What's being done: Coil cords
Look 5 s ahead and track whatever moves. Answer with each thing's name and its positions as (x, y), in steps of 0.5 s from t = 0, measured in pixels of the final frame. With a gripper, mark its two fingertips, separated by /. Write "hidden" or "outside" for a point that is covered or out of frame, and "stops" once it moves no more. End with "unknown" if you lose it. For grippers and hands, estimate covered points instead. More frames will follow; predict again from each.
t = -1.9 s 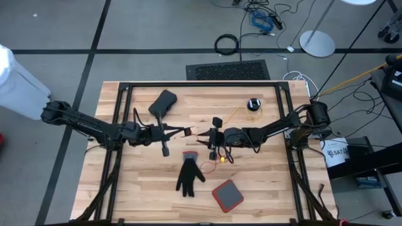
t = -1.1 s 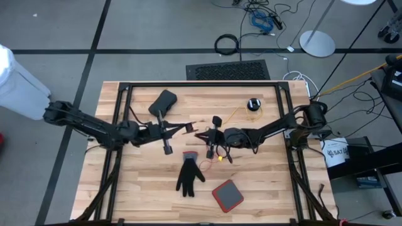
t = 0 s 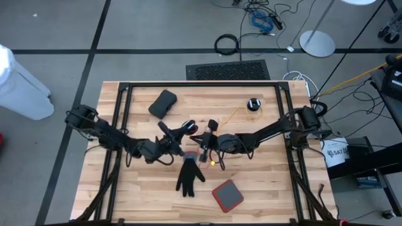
spool of red wire: (190, 128) (189, 132) (188, 136) (188, 132) (190, 134) (192, 136) stops
robot's left gripper: (188, 127)/(188, 127) (188, 136)/(188, 136) (183, 133)/(183, 134) (183, 129)/(183, 129) (186, 130)/(186, 130) (187, 132)/(187, 132) (190, 134)/(190, 134) stops
robot's right gripper: (190, 136)/(190, 136) (200, 128)/(200, 128) (201, 128)/(201, 126) (198, 137)/(199, 134) (197, 139)/(197, 136) (196, 137)/(198, 129) (195, 136)/(196, 130) (194, 133)/(195, 133) (195, 139)/(196, 135) (196, 142)/(197, 139) (196, 145)/(197, 142)

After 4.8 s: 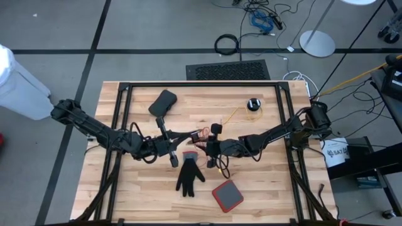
spool of red wire: (195, 137) (195, 137) (196, 134) (199, 127) (197, 123) (191, 121) (191, 122) (195, 127) (199, 125) (203, 117) (200, 118)
robot's left gripper: (191, 134)/(191, 134) (191, 133)/(191, 133) (191, 132)/(191, 132) (200, 127)/(200, 127) (193, 122)/(193, 122) (189, 120)/(189, 120) (191, 123)/(191, 123) (192, 127)/(192, 127) (198, 125)/(198, 125) (199, 114)/(199, 114) (199, 116)/(199, 116)
robot's right gripper: (196, 144)/(196, 141) (197, 147)/(198, 144) (197, 146)/(197, 146) (193, 142)/(193, 142) (194, 145)/(194, 145) (205, 135)/(205, 135) (211, 128)/(211, 128) (212, 122)/(212, 122) (205, 124)/(205, 124) (197, 128)/(197, 128) (196, 128)/(196, 128)

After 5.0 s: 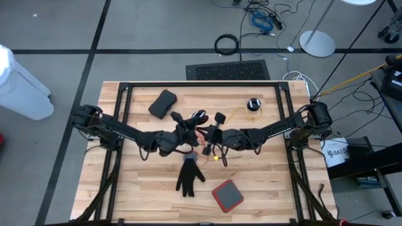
spool of red wire: (200, 118) (198, 124) (195, 129) (193, 135) stops
robot's left gripper: (199, 116)/(199, 116) (196, 121)/(196, 121) (192, 129)/(192, 129) (192, 133)/(192, 133) stops
robot's right gripper: (196, 128)/(196, 128) (197, 130)/(197, 130) (198, 133)/(199, 132) (200, 133)/(200, 131) (193, 146)/(194, 145) (192, 149)/(193, 143) (196, 149)/(196, 144) (193, 151)/(194, 147) (192, 149)/(193, 145) (193, 149)/(193, 146) (204, 142)/(204, 140)

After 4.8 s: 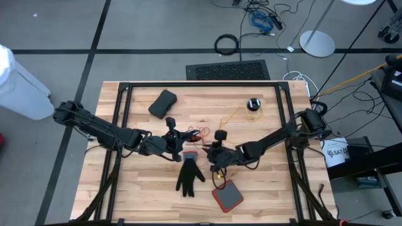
spool of red wire: (193, 136) (193, 136) (193, 136) (193, 137) (193, 137) (199, 135) (205, 129) (207, 126) (206, 124) (204, 122) (200, 123)
robot's left gripper: (192, 133)/(192, 133) (192, 134)/(192, 134) (193, 134)/(193, 134) (192, 134)/(192, 134) (192, 134)/(192, 134) (197, 131)/(197, 131) (205, 126)/(205, 126) (204, 124)/(204, 124) (203, 124)/(203, 124) (203, 121)/(203, 121) (193, 119)/(193, 119)
robot's right gripper: (203, 147)/(204, 145) (201, 143)/(202, 140) (198, 141)/(199, 139) (198, 139)/(199, 137) (198, 138)/(198, 137) (196, 134)/(196, 134) (196, 131)/(196, 131) (196, 129)/(196, 129) (197, 131)/(197, 131) (197, 133)/(197, 132) (199, 135)/(199, 135)

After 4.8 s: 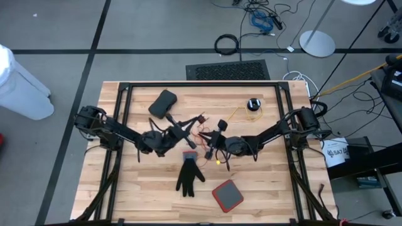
spool of red wire: (202, 119) (198, 128) (198, 133) (199, 132) (201, 127) (202, 126) (201, 130) (201, 135) (200, 140) (197, 138) (192, 132)
thin red wire: (202, 142) (201, 143) (202, 145) (201, 145) (200, 144) (200, 144) (202, 146) (204, 147) (206, 148) (206, 149) (202, 148)
robot's left gripper: (197, 118)/(197, 118) (192, 126)/(192, 126) (191, 131)/(191, 131) (194, 127)/(194, 127) (195, 124)/(195, 124) (197, 124)/(197, 124) (197, 125)/(197, 125) (196, 130)/(196, 130) (196, 139)/(196, 139) (193, 137)/(193, 137) (187, 130)/(187, 130)
robot's right gripper: (199, 134)/(199, 133) (199, 143)/(199, 142) (201, 147)/(202, 144) (200, 138)/(200, 138) (194, 133)/(194, 133) (192, 135)/(192, 135) (192, 137)/(192, 137) (200, 138)/(200, 138) (210, 134)/(210, 134) (212, 133)/(212, 133) (212, 145)/(213, 142)

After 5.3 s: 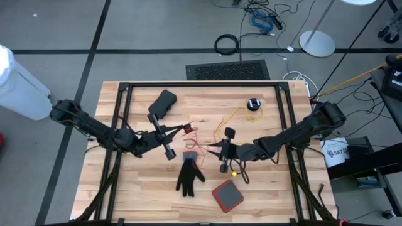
thin red wire: (196, 146) (196, 144) (196, 142) (203, 138) (216, 137) (231, 141) (237, 144) (241, 149) (239, 152) (235, 153) (232, 154)
robot's right gripper: (207, 150)/(208, 145) (199, 146)/(200, 141) (198, 143)/(198, 140) (203, 142)/(203, 142) (234, 149)/(234, 149) (265, 157)/(265, 157) (287, 162)/(287, 162) (290, 172)/(290, 172) (275, 176)/(276, 172) (241, 158)/(243, 153) (224, 148)/(226, 143)

